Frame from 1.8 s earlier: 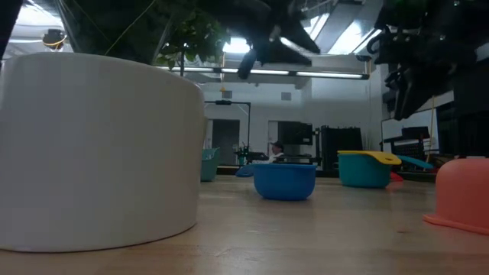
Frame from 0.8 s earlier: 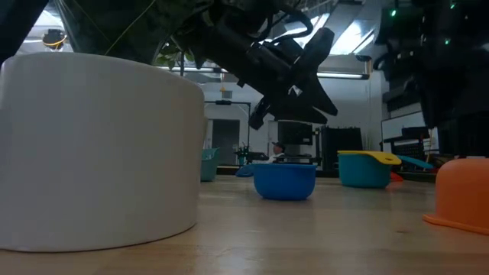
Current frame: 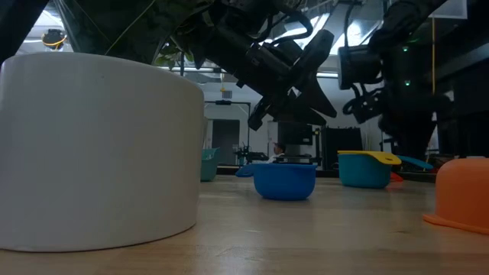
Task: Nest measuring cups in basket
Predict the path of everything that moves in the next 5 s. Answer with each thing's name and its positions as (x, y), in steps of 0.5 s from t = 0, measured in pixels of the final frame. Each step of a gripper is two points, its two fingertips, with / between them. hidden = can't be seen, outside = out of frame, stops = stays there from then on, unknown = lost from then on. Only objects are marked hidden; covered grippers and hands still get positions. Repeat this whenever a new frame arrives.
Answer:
teal measuring cup: (369, 169) (368, 170) (364, 170) (364, 170) (357, 170) (348, 169) (343, 169) (343, 169) (343, 169) (340, 169) (337, 170)
yellow measuring cup: (368, 163) (364, 163) (358, 163) (358, 163) (351, 163) (345, 163) (342, 163) stops
left gripper: (336, 116)/(326, 125) (318, 134)/(308, 140) (317, 134)/(307, 141) (319, 133)/(309, 140) (324, 159)/(312, 164) (338, 152)/(325, 156) (343, 150)/(329, 153) (333, 158)/(320, 160) (324, 165)/(311, 166) (333, 158)/(322, 161) (325, 105)/(316, 113)
right gripper: (410, 166)/(419, 165) (406, 170)/(420, 168) (397, 168)/(409, 167) (396, 168)/(408, 167) (386, 163)/(393, 163) (377, 161)/(384, 160) (371, 159)/(378, 158) (371, 159)/(378, 158) (371, 159)/(378, 158) (369, 158)/(376, 158) (369, 140)/(375, 139)

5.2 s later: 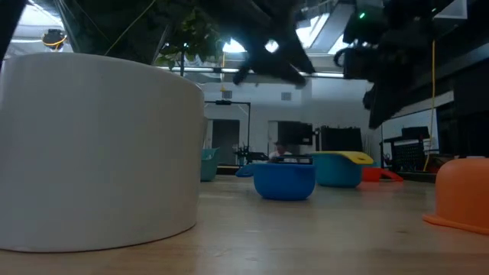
left gripper: (314, 73)/(305, 84) outside outside outside (68, 134)/(52, 138) (65, 154)/(47, 158) (63, 160)/(51, 163) (61, 167)/(55, 168) (68, 158)/(64, 160) (110, 126)/(107, 129) (181, 89)/(177, 93)
right gripper: (370, 128)/(375, 128) (388, 96)/(393, 96) (388, 87)/(393, 90) (384, 84)/(390, 89) (384, 84)/(390, 89) (384, 84)/(390, 89) (384, 84)/(390, 90) (384, 85)/(390, 90) (384, 84)/(389, 89) (374, 74)/(376, 81) (339, 54)/(337, 66)

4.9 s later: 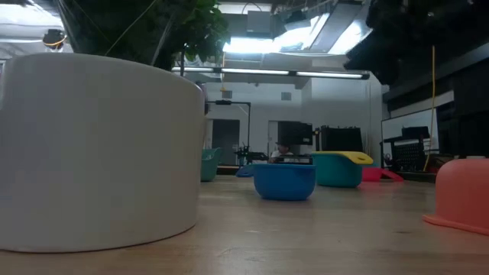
purple measuring cup: (186, 95) (238, 62) (239, 61) (240, 61) (240, 60) (240, 60) (240, 61) (242, 62) (254, 67) (306, 73) (325, 89)
left gripper: (170, 96)/(166, 100) (225, 61)/(222, 66) (226, 61)/(223, 66) (227, 60)/(223, 66) (228, 60)/(224, 66) (228, 60)/(224, 66) (228, 60)/(224, 69) (229, 60)/(223, 72) (229, 65)/(223, 75) stops
right gripper: (346, 54)/(344, 66) (312, 51)/(312, 64) (292, 48)/(292, 62) (273, 44)/(272, 60) (262, 50)/(261, 63) (256, 63)/(255, 70) (256, 65)/(255, 71) (258, 65)/(258, 71) (274, 70)/(274, 74) (332, 70)/(332, 75) (352, 75)/(354, 79)

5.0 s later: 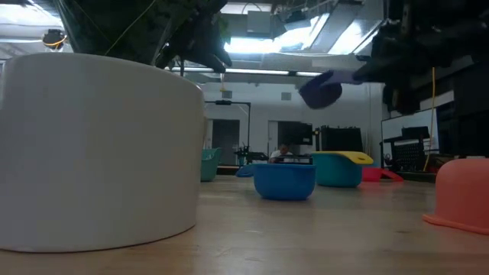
purple measuring cup: (325, 89) (334, 112) (335, 126) (337, 132) (339, 137) (339, 137) (338, 135) (337, 134) (341, 138) (342, 138) (342, 143)
right gripper: (352, 75)/(354, 79) (361, 100)/(362, 105) (363, 115)/(364, 119) (364, 121)/(366, 126) (365, 127)/(367, 131) (365, 127)/(367, 131) (364, 123)/(365, 128) (363, 118)/(365, 124) (365, 106)/(365, 115) (366, 104)/(366, 114) (371, 102)/(371, 123)

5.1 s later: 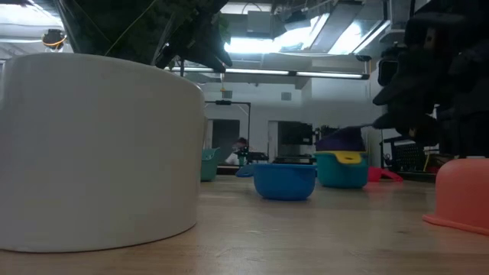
purple measuring cup: (342, 144) (343, 160) stops
right gripper: (373, 102)/(372, 125) (383, 97)/(393, 119) (444, 109)/(448, 133) (467, 116)/(473, 135) (464, 107)/(472, 124) (455, 101)/(463, 118) (443, 99)/(452, 114) (436, 102)/(445, 113) (455, 135)/(465, 143) outside outside

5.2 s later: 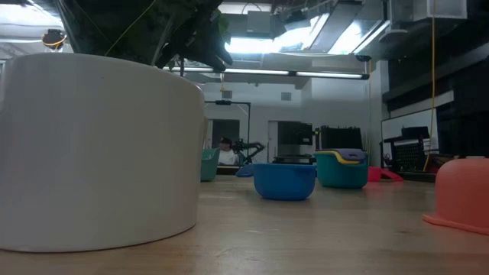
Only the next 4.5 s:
orange measuring cup: (470, 196) (470, 196) (469, 196) (468, 196) (482, 186) (482, 174) (478, 164) (473, 161) (456, 167) (441, 163)
left gripper: (232, 64)/(225, 72) (232, 64)/(225, 72) (232, 64)/(225, 72) (232, 64)/(225, 72) (232, 64)/(225, 72) (232, 64)/(225, 72) (233, 64)/(226, 71) (271, 24)/(273, 40) (323, 3)/(320, 21) (326, 39)/(314, 65)
right gripper: outside outside outside outside outside outside outside outside (466, 174)/(470, 182) (451, 166)/(455, 174)

